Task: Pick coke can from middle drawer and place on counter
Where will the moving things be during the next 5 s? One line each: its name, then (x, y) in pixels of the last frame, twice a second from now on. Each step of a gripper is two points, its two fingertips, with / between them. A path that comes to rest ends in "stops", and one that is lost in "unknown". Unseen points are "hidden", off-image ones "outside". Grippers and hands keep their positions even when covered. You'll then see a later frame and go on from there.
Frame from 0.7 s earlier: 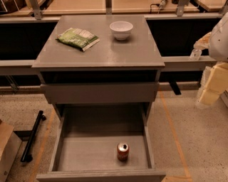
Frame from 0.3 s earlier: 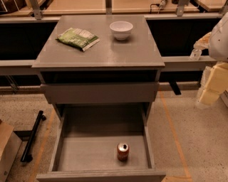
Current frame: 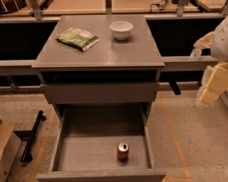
robot gripper: (200, 105)/(195, 45) (183, 120)/(182, 64) (173, 130)/(176, 78) (167, 136)/(173, 88) (162, 141)/(170, 96) (158, 146)/(166, 103) (149, 151)/(159, 111) (142, 154)/(152, 117) (140, 154)/(150, 118) (131, 157)/(141, 123) (123, 160)/(133, 129)

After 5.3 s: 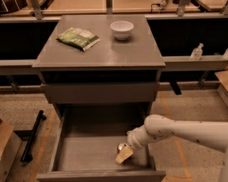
red coke can: (123, 152) (124, 151) (125, 150) (127, 145) (131, 130) (140, 105) (144, 88) (147, 72) (144, 48) (138, 38) (135, 36)
robot gripper: (118, 161)/(127, 133) (118, 159)/(126, 136) (119, 156)/(124, 140) (120, 149)/(124, 136) (123, 132)/(128, 120) (133, 105)/(137, 92) (136, 89)/(140, 75) (139, 72)/(143, 58) (135, 47)/(141, 32) (130, 36)/(138, 22) (126, 34)/(134, 21)

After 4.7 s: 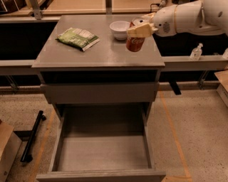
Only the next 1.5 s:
red coke can: (136, 34) (135, 37) (133, 39) (132, 41)
robot gripper: (128, 32)/(136, 19) (125, 34)/(133, 22) (123, 36)/(130, 26) (121, 37)/(128, 28)

